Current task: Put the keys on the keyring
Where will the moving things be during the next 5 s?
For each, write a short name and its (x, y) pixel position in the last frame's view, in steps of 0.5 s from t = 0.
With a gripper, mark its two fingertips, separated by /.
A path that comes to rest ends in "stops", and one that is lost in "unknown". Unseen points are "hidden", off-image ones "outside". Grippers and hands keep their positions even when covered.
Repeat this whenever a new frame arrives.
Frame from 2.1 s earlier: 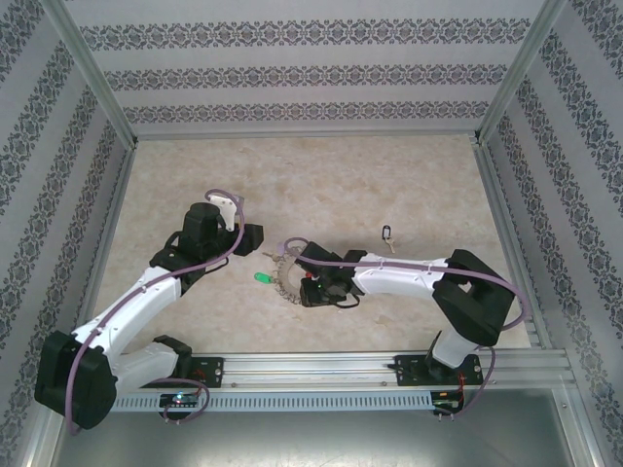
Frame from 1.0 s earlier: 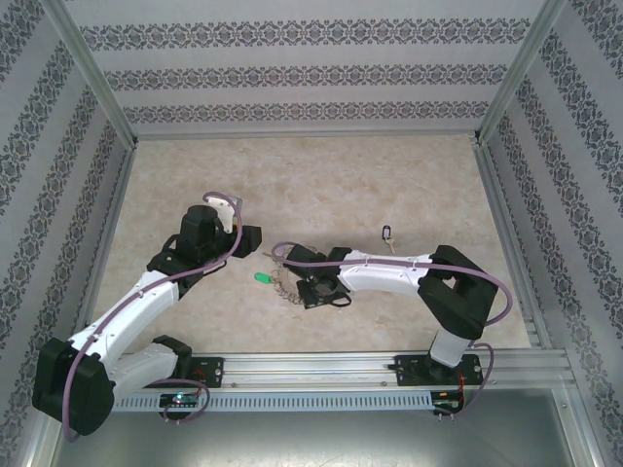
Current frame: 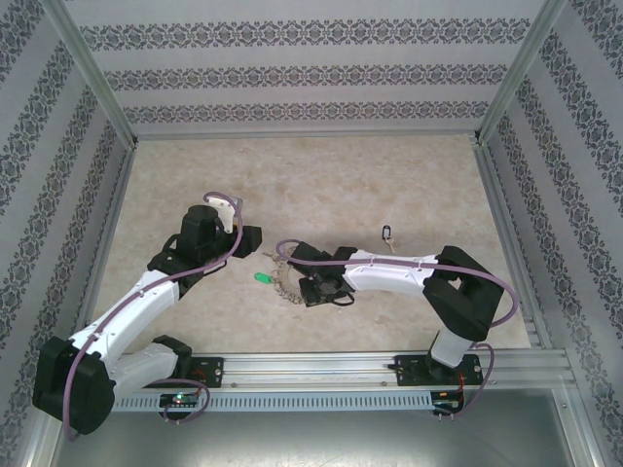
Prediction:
large metal keyring with tagged keys: (304, 276) (303, 273) (303, 268) (301, 263) (311, 262) (311, 262) (306, 260) (302, 259) stops
robot's left gripper: (242, 227)/(259, 231) (242, 227)/(259, 231) (244, 226)/(261, 230) (269, 214)/(281, 226) (280, 212)/(289, 225) (271, 217)/(281, 229) (274, 217)/(284, 231) (291, 226)/(296, 244) (298, 236)/(300, 249) (300, 244)/(300, 245) (288, 250)/(289, 251)
robot's right gripper: (313, 298)/(316, 297) (316, 295)/(317, 295) (316, 274)/(316, 274) (314, 248)/(314, 247) (313, 242)/(313, 242) (314, 263)/(314, 263) (321, 252)/(321, 252) (308, 243)/(308, 242) (304, 239)/(304, 239) (304, 243)/(304, 242) (314, 250)/(319, 240)

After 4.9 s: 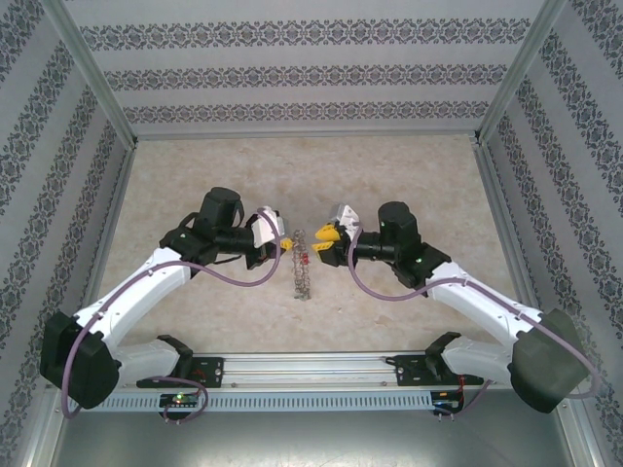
large metal keyring with tagged keys: (302, 263) (289, 264) (276, 265) (270, 264) (290, 257) (305, 252) (297, 252) (289, 252) (287, 250) (298, 250) (296, 253)
robot's left gripper: (291, 246)/(291, 247) (286, 263)/(286, 264) (279, 243)/(279, 244) (277, 242)/(277, 243) (286, 240)/(286, 241) (293, 235)/(293, 236) stops
robot's right gripper: (312, 247)/(316, 237) (306, 257)/(311, 248) (307, 249)/(312, 240) (311, 243)/(316, 233) (305, 243)/(309, 234) (298, 251)/(301, 241) (304, 256)/(307, 244) (302, 249)/(306, 236) (298, 258)/(300, 246) (321, 249)/(324, 238) (309, 235)/(313, 222)

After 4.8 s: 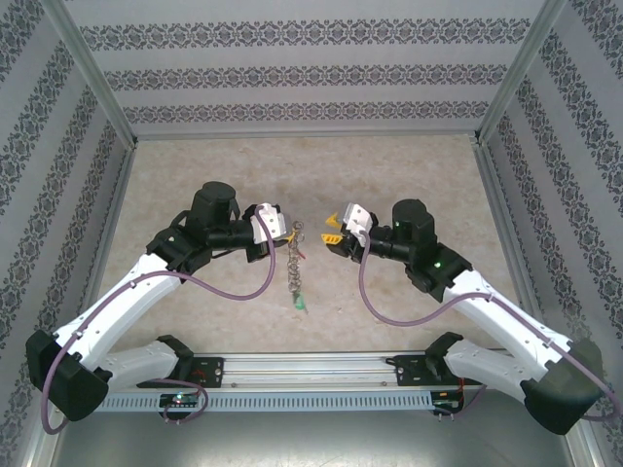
large metal keyring with tagged keys: (295, 257) (297, 248) (297, 245) (301, 242) (304, 243) (301, 245) (299, 253) (300, 253) (301, 252) (299, 255) (298, 258)
robot's right gripper: (322, 236)/(326, 224) (299, 241)/(304, 229) (298, 240)/(301, 232) (303, 242)/(303, 241) (310, 259)/(311, 250) (329, 230)/(332, 221) (308, 233)/(310, 223) (305, 235)/(307, 225) (300, 238)/(301, 230) stops

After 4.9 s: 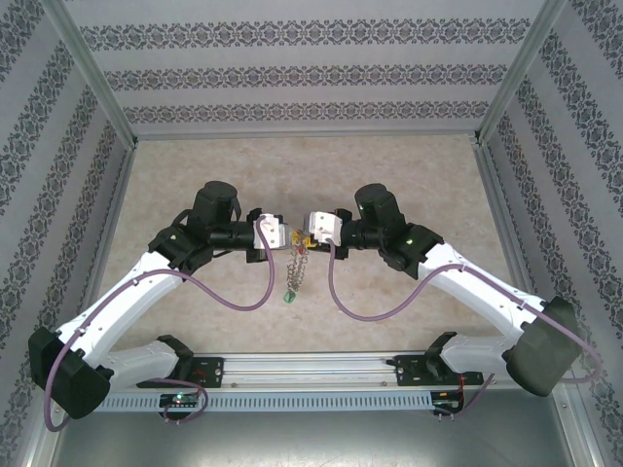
large metal keyring with tagged keys: (298, 258) (298, 260) (298, 260) (297, 258) (296, 257) (299, 274) (301, 289) stops
robot's left gripper: (297, 238)/(297, 239) (296, 239)/(296, 240) (296, 238)/(296, 239) (296, 239)/(296, 240) (293, 228)/(293, 229) (300, 263)/(300, 264) (296, 273)/(296, 274) (298, 272)/(298, 273) (297, 272)/(297, 272) stops
robot's right gripper: (302, 240)/(303, 231) (302, 241)/(303, 231) (304, 243)/(305, 230) (305, 237)/(306, 227) (317, 234)/(320, 223) (317, 249)/(320, 239) (309, 267)/(311, 258) (304, 270)/(304, 263) stops

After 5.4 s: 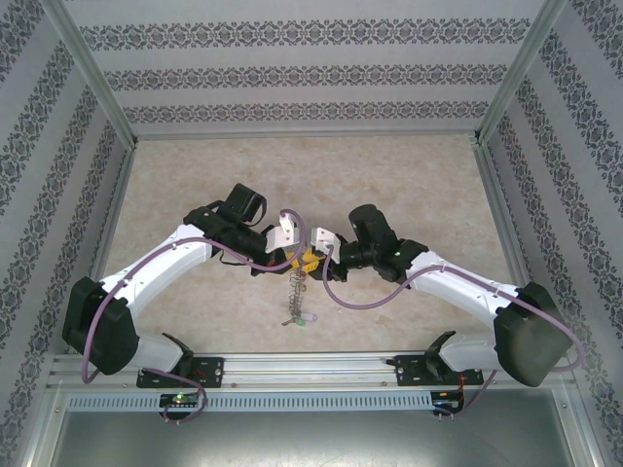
large metal keyring with tagged keys: (298, 287) (293, 284) (289, 279) (290, 276) (288, 269) (287, 263) (287, 264) (289, 263) (277, 238) (282, 264) (289, 280)
robot's left gripper: (297, 267)/(297, 268) (297, 265)/(297, 266) (297, 266)/(297, 267) (286, 256)/(287, 265) (289, 258)/(290, 263) (291, 247)/(291, 253) (282, 238)/(283, 248) (274, 235)/(277, 246) (254, 217)/(261, 227) (252, 218)/(260, 227) (261, 229)/(270, 236)
robot's right gripper: (303, 270)/(304, 261) (303, 270)/(304, 261) (299, 269)/(299, 265) (302, 262)/(302, 262) (301, 257)/(302, 256) (300, 249)/(300, 249) (302, 249)/(302, 249) (303, 249)/(303, 249) (287, 225)/(288, 224) (304, 268)/(304, 268) (326, 285)/(328, 282)

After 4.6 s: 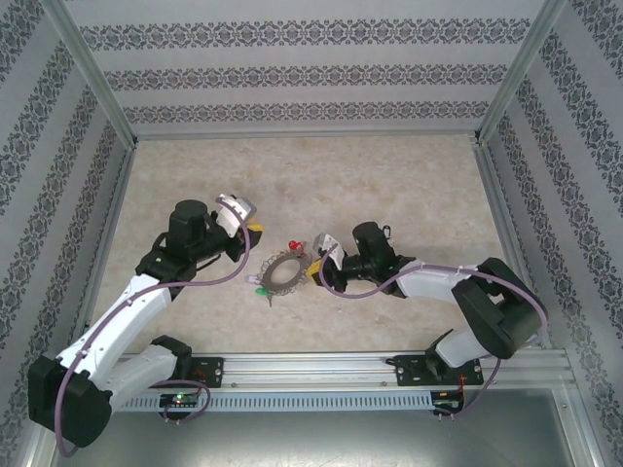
large metal keyring with tagged keys: (284, 272) (290, 282) (291, 284) (291, 283) (291, 282) (290, 281) (290, 276) (289, 272) stops
robot's left gripper: (254, 220)/(262, 228) (261, 231)/(270, 237) (251, 234)/(264, 237) (248, 234)/(261, 238) (248, 237)/(262, 240) (248, 235)/(261, 239) stops
robot's right gripper: (307, 275)/(307, 274) (329, 282)/(332, 279) (310, 303)/(316, 302) (295, 315)/(303, 315) (309, 298)/(318, 298) (294, 309)/(303, 309) (303, 300)/(313, 301) (315, 290)/(322, 290) (305, 291)/(311, 291) stops

